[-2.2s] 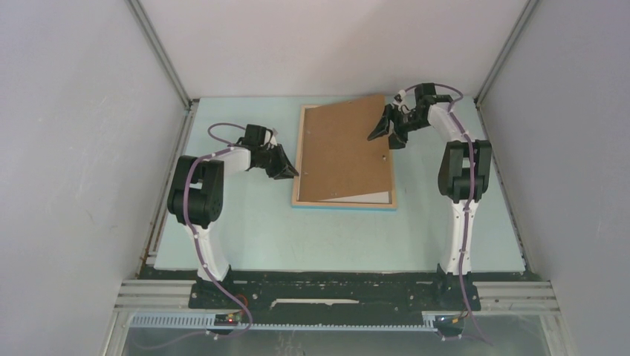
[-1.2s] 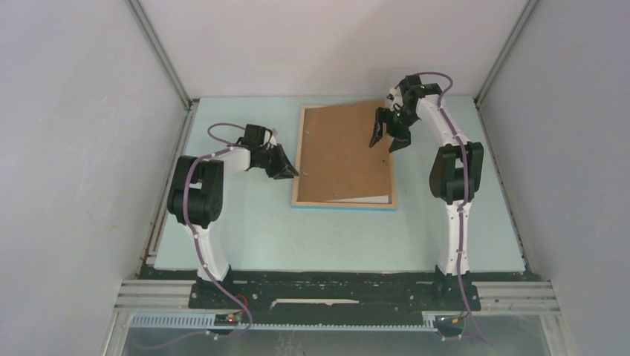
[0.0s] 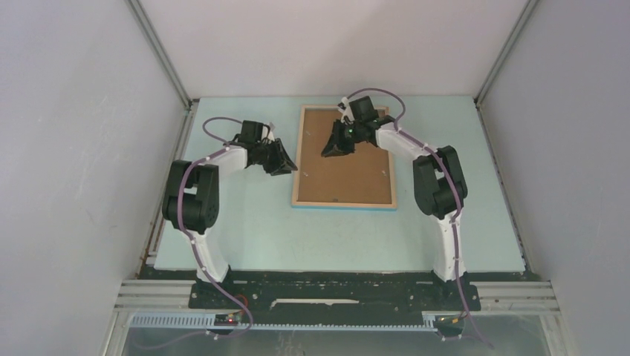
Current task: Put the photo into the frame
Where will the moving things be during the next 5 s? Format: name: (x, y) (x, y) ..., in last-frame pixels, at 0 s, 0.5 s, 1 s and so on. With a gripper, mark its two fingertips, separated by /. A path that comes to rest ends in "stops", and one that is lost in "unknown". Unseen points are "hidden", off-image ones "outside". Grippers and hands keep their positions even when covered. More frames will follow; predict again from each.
robot's left gripper: (291, 171)/(296, 168) (292, 172)/(296, 170) (294, 173)/(297, 172) (295, 175)/(297, 173) (295, 175)/(297, 174) (295, 175)/(296, 174) (295, 174)/(297, 172) (295, 174)/(297, 172) (291, 175)/(297, 171) (287, 190)/(296, 185) (300, 198)/(307, 193)
robot's right gripper: (324, 154)/(325, 154) (313, 168)/(313, 168) (311, 172)/(311, 172) (304, 175)/(304, 175) (303, 175)/(303, 175) (304, 174)/(304, 174) (315, 158)/(317, 159) (314, 130)/(319, 133) (329, 161)/(335, 163) (347, 187)/(353, 188) (346, 204)/(353, 205)

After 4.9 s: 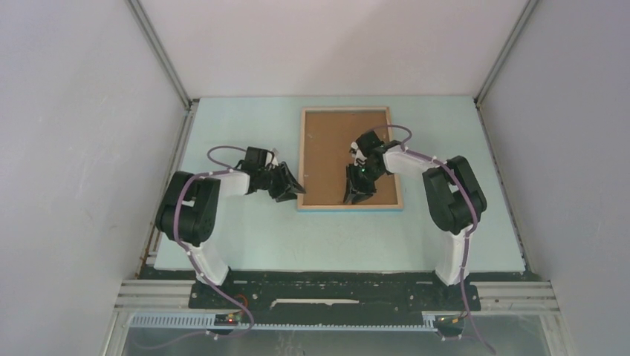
wooden picture frame: (348, 158) (359, 177) stops
brown backing board: (348, 158) (358, 177) stops
robot's left gripper: (298, 197)/(305, 191) (310, 219)/(317, 212) (303, 176)/(310, 169) (306, 181)/(312, 176) (308, 183)/(312, 179) (309, 182)/(313, 179) (309, 182)/(312, 179) (309, 181)/(313, 178) (310, 180)/(313, 178) stops
robot's right gripper: (346, 202)/(352, 203) (359, 222)/(366, 223) (319, 146)/(327, 148) (315, 146)/(320, 148) (318, 154)/(320, 155) (314, 155)/(315, 156) (316, 154)/(316, 154) (319, 155)/(320, 155) (314, 157)/(314, 157) (314, 158)/(314, 158) (338, 163)/(346, 166)

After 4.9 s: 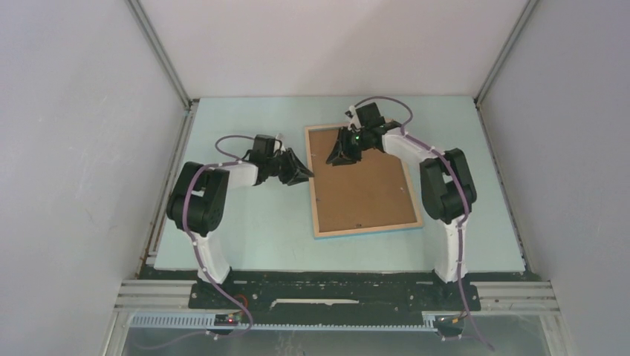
wooden picture frame: (359, 177) (359, 177) (359, 177) (359, 177) (359, 177) (359, 178) (381, 193) (389, 195) stops
brown backing board: (358, 177) (358, 177) (358, 177) (358, 177) (358, 177) (359, 177) (381, 193) (389, 195) stops
robot's left gripper: (309, 178)/(313, 175) (296, 174)/(302, 168) (263, 164)/(273, 159) (259, 178)/(269, 172) (255, 177)/(265, 170) (250, 173)/(259, 166) (247, 174)/(255, 163) (283, 150)/(295, 141) (290, 144)/(303, 137) (307, 149)/(318, 143) (322, 153)/(332, 146)
robot's right gripper: (329, 162)/(333, 164) (342, 173)/(359, 177) (305, 178)/(319, 178) (310, 183)/(318, 182) (310, 181)/(314, 180) (312, 182)/(315, 181) (341, 214)/(343, 212) (346, 212)/(361, 203) (398, 189)/(416, 197) (453, 206)/(461, 224) (446, 210)/(452, 226)

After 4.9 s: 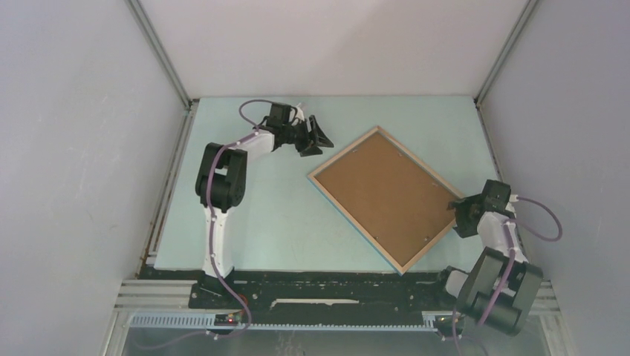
wooden picture frame: (389, 195) (370, 182) (364, 179) (363, 179) (363, 180) (363, 184) (364, 191) (369, 197) stops
brown backing board: (389, 195) (370, 182) (364, 179) (363, 179) (363, 180) (363, 184) (364, 191) (368, 197) stops
robot's left gripper: (323, 152)/(332, 145) (318, 173)/(328, 166) (306, 180)/(317, 172) (282, 128)/(295, 120) (294, 144)/(304, 136) (297, 161)/(306, 152) (294, 186)/(302, 175) (292, 207)/(302, 195) (293, 186)/(303, 176) (296, 193)/(304, 185) (301, 192)/(306, 185)
robot's right gripper: (449, 210)/(455, 227) (423, 194)/(434, 207) (421, 195)/(433, 206) (413, 190)/(424, 200) (414, 189)/(425, 200) (419, 192)/(431, 203) (418, 188)/(432, 198) (431, 169)/(445, 179) (345, 159)/(351, 163) (314, 173)/(316, 175) (316, 177)/(316, 177)

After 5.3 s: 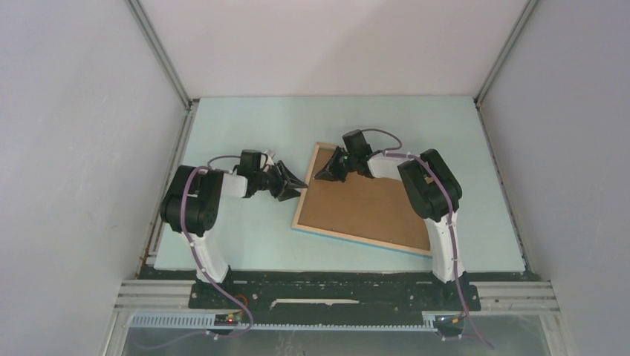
wooden picture frame: (370, 197) (369, 196) (369, 196) (369, 196) (367, 191) (365, 188) stops
brown backing board: (369, 197) (369, 196) (369, 196) (369, 196) (367, 191) (365, 188) stops
robot's left gripper: (302, 193)/(307, 186) (302, 192)/(306, 187) (300, 195)/(305, 189) (299, 197)/(306, 190) (299, 197)/(306, 189) (298, 200)/(304, 191) (315, 226)/(324, 218) (285, 189)/(298, 182) (288, 158)/(299, 149) (293, 162)/(303, 155) (295, 161)/(304, 154)
robot's right gripper: (316, 177)/(316, 177) (313, 176)/(313, 176) (314, 172)/(315, 172) (415, 158)/(430, 171) (427, 186)/(438, 200) (415, 168)/(426, 180) (400, 145)/(413, 154) (395, 115)/(409, 124) (321, 165)/(322, 166) (324, 167)/(324, 167) (322, 162)/(322, 162)

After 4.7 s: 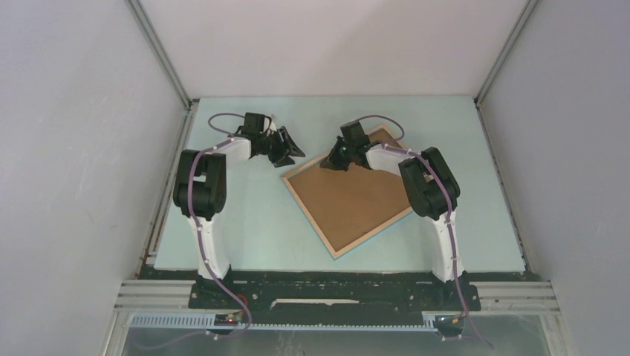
robot's left gripper: (295, 162)/(304, 155) (296, 161)/(304, 154) (297, 161)/(305, 154) (297, 161)/(306, 154) (298, 162)/(306, 154) (298, 164)/(306, 157) (295, 177)/(303, 170) (312, 212)/(321, 205) (298, 186)/(305, 177) (299, 181)/(305, 172) (300, 180)/(305, 172)
robot's right gripper: (323, 165)/(323, 165) (320, 161)/(320, 161) (321, 155)/(321, 155) (399, 142)/(405, 149) (424, 185)/(434, 197) (407, 188)/(416, 199) (403, 166)/(412, 176) (389, 151)/(400, 160) (359, 146)/(369, 152) (319, 179)/(323, 181) (315, 179)/(316, 180)

